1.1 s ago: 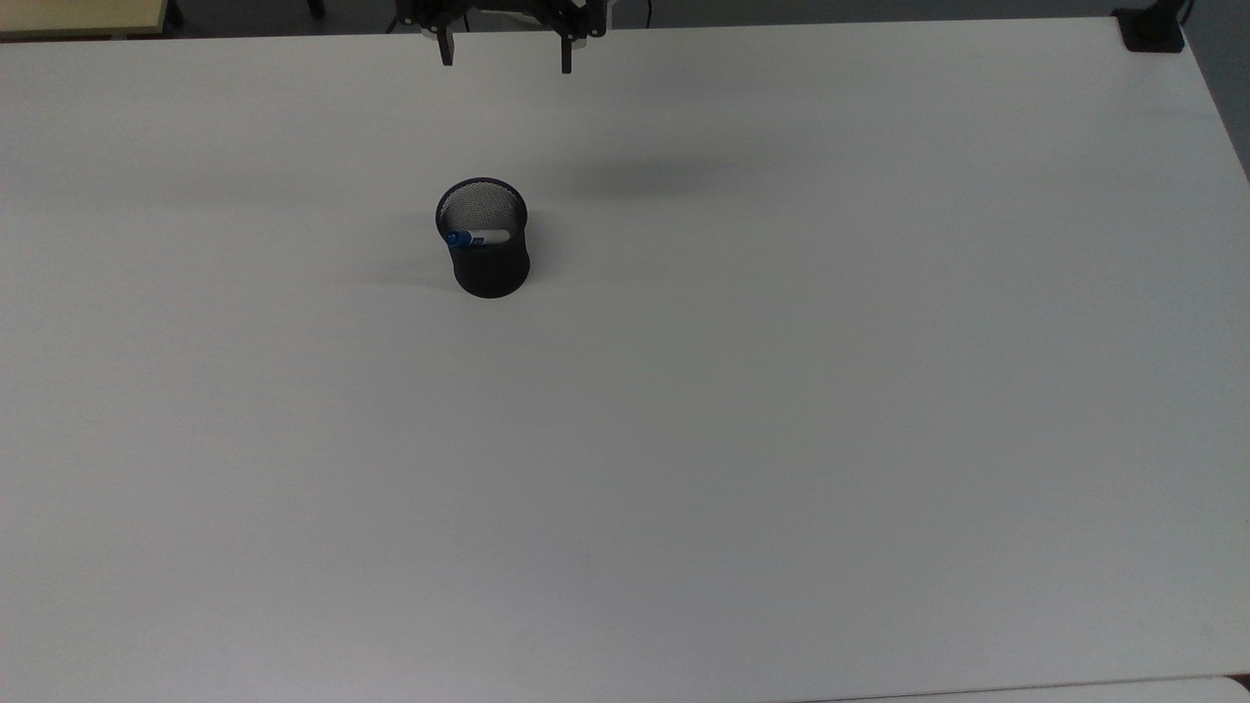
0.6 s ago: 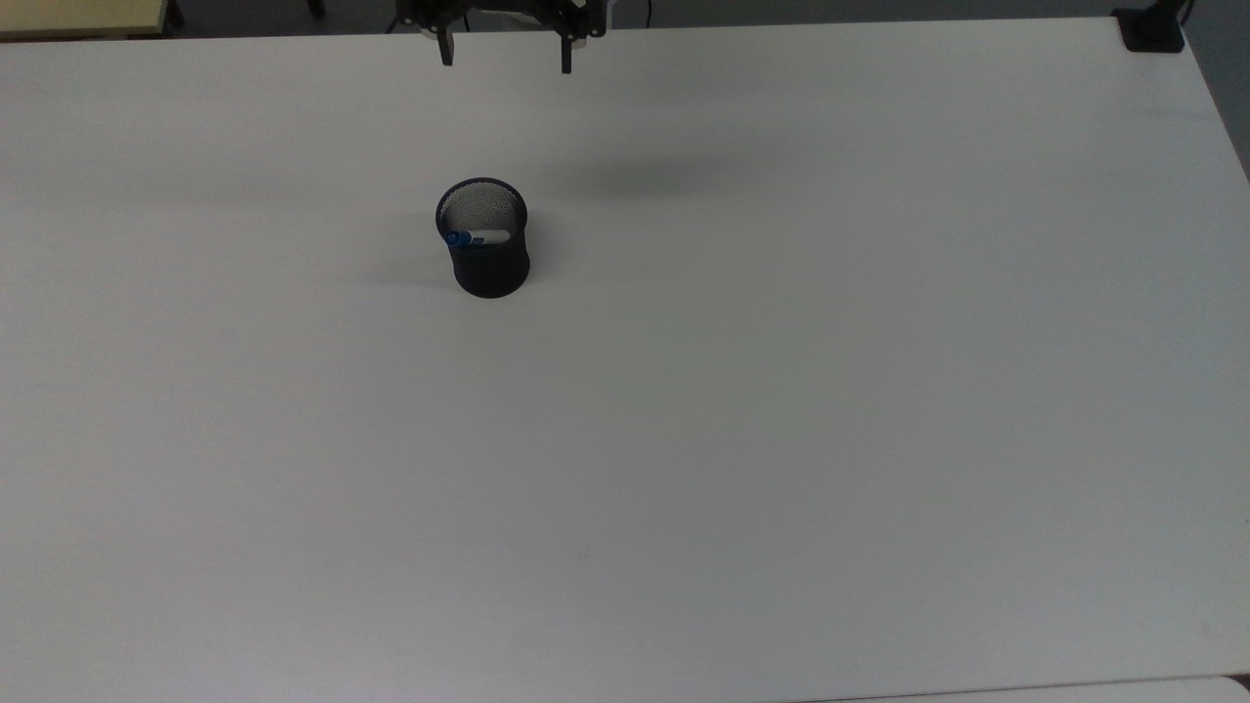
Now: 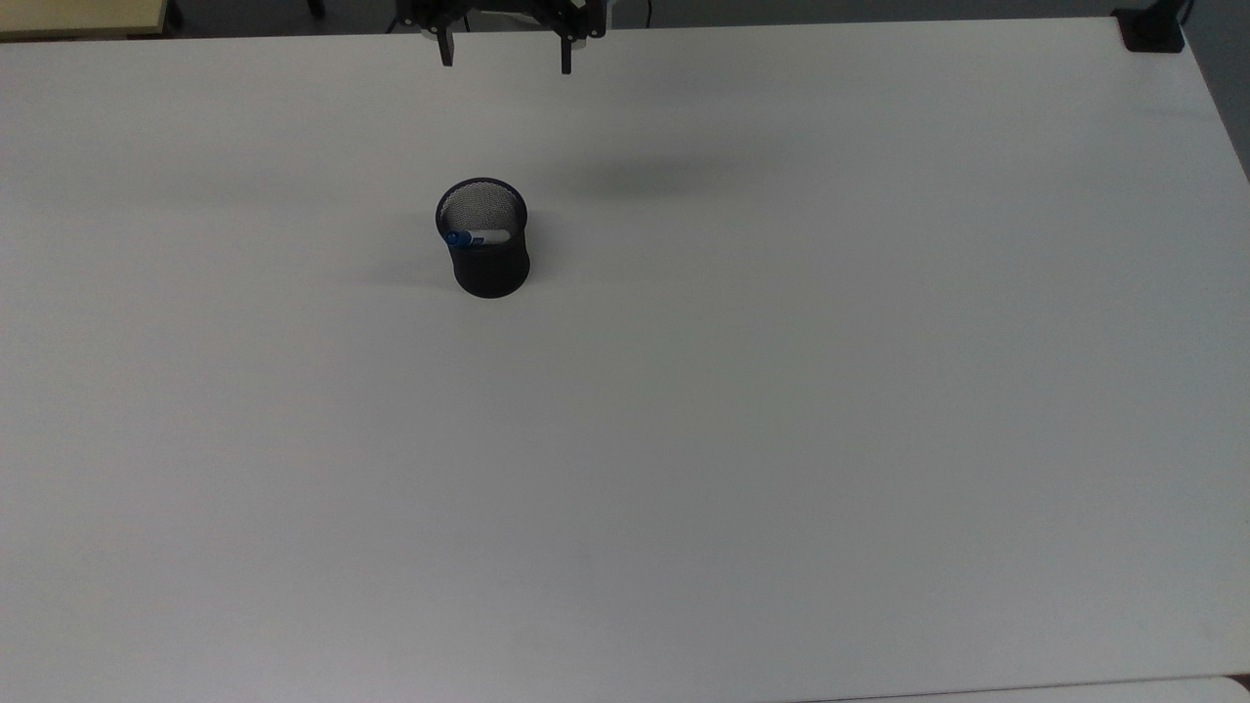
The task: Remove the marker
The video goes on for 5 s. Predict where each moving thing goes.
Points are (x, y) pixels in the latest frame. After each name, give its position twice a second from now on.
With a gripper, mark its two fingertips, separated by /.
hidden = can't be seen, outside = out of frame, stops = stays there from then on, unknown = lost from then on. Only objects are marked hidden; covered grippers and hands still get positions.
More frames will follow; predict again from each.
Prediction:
white marker with blue cap: (478, 238) (478, 238) (478, 238) (478, 238) (478, 238) (472, 237) (463, 223) (453, 142) (576, 145) (649, 182) (675, 230)
gripper: (455, 58)/(563, 66) (419, 80)/(525, 89) (384, 135)/(482, 138) (410, 204)/(483, 205) (436, 240)/(476, 240) (452, 245)/(471, 245) (441, 236)/(460, 236) (421, 136)/(442, 138) (579, 161)/(599, 161) (646, 210)/(664, 209) (657, 249)/(696, 249)

